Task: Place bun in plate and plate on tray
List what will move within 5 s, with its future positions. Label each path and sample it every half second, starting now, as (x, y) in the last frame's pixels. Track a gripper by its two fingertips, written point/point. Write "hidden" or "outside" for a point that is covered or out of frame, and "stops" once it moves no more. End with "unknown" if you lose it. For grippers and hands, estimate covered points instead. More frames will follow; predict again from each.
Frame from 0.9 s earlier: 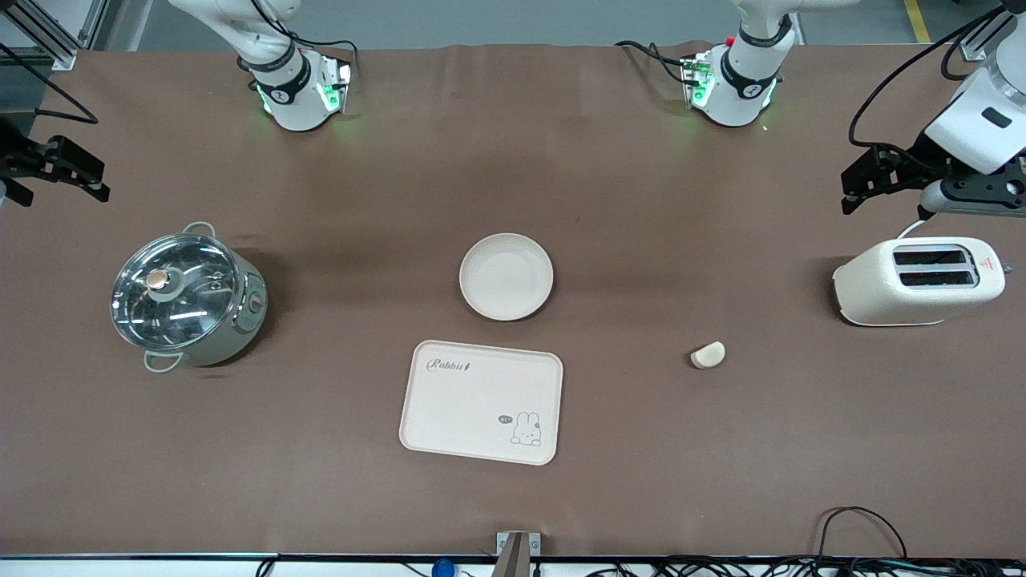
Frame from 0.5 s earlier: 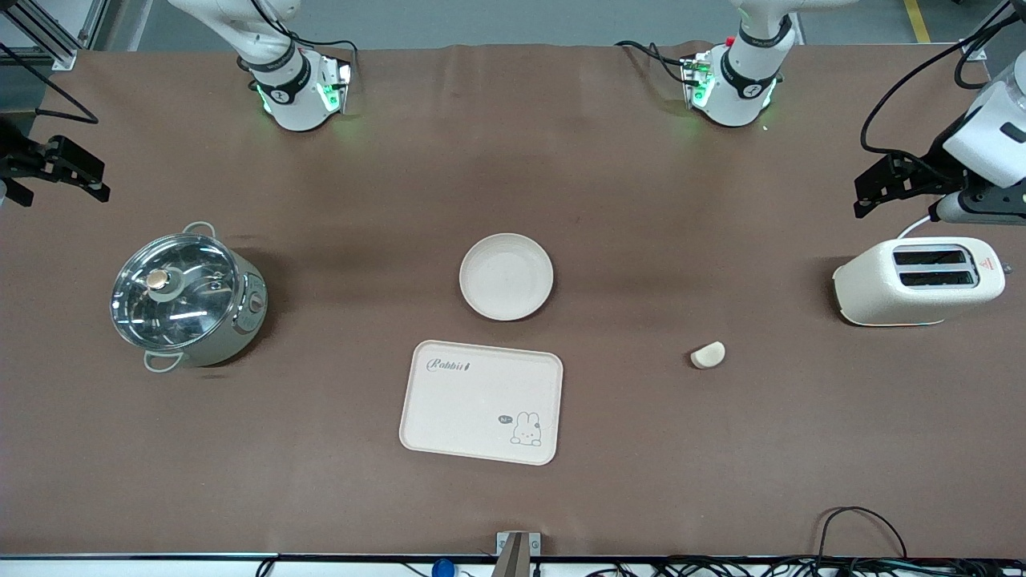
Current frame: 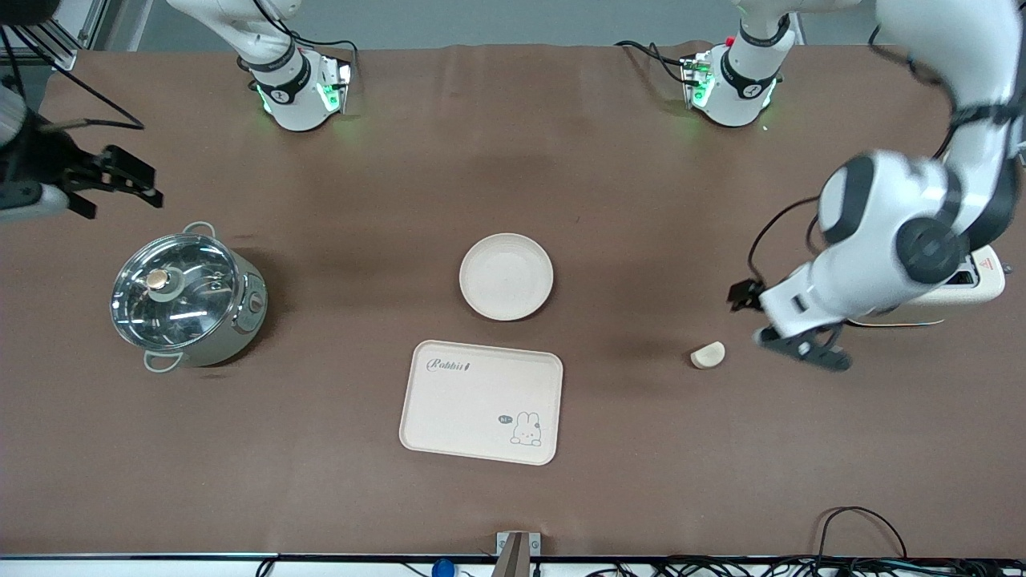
small white bun: (707, 354) (707, 354) (707, 354) (702, 359) hidden hidden hidden hidden (522, 300) (519, 324) (514, 363)
round cream plate: (507, 276) (507, 276) (507, 276) (507, 276) (507, 276) (507, 276) (507, 276) (507, 276) (507, 279) (506, 302) (502, 339)
robot's left gripper: (734, 309)/(783, 326) (704, 346)/(740, 373) (700, 346)/(727, 367) (700, 356)/(705, 359) (598, 313)/(602, 313) (523, 290)/(529, 288) (507, 298)/(539, 288) (513, 306)/(553, 295) (664, 356)/(717, 350) (791, 302)/(853, 297) (832, 218)/(901, 215)
robot's right gripper: (98, 213)/(159, 203) (223, 244)/(276, 233) (301, 261)/(347, 256) (397, 243)/(437, 245) (437, 242)/(473, 245) (445, 245)/(480, 248) (459, 255)/(484, 262) (456, 265)/(475, 272) (467, 269)/(469, 270) (474, 272)/(476, 273) (459, 320)/(461, 320)

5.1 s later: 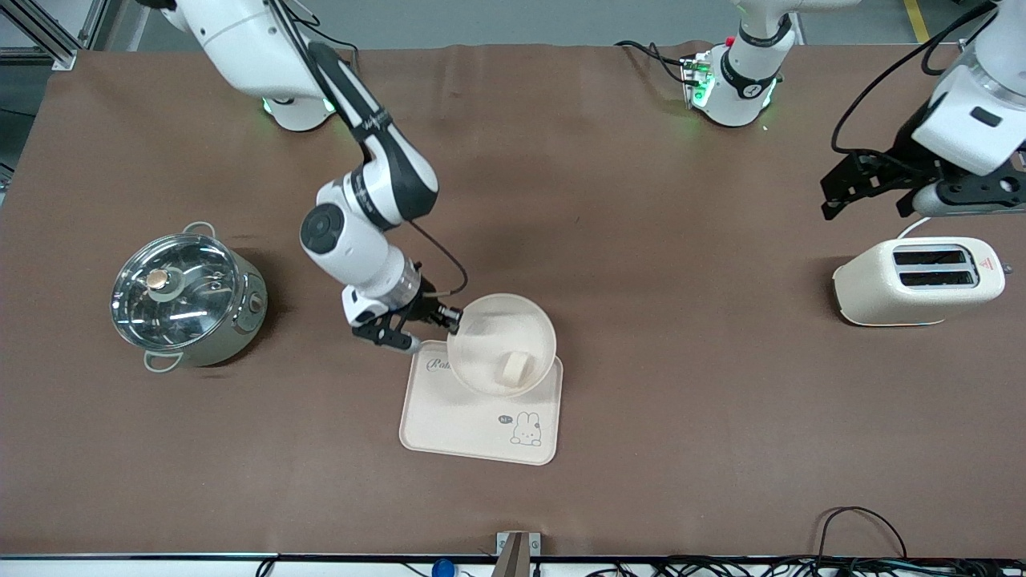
small white bun: (513, 369) (499, 398) (490, 413) stops
round cream plate: (502, 345) (486, 375) (476, 390) stops
robot's left gripper: (827, 215)/(895, 212) (814, 216)/(882, 215) (847, 221)/(916, 222) (847, 224)/(917, 225) (846, 224)/(916, 225) (845, 224)/(913, 225) (842, 234)/(910, 235) stops
robot's right gripper: (454, 330)/(456, 330) (445, 368)/(447, 369) (433, 372)/(435, 372) (429, 378)/(430, 378) (428, 379)/(433, 381) (413, 375)/(444, 387) (384, 359)/(423, 372) (293, 302)/(344, 312) (157, 246)/(214, 252) (55, 213)/(116, 214) (38, 214)/(102, 211)

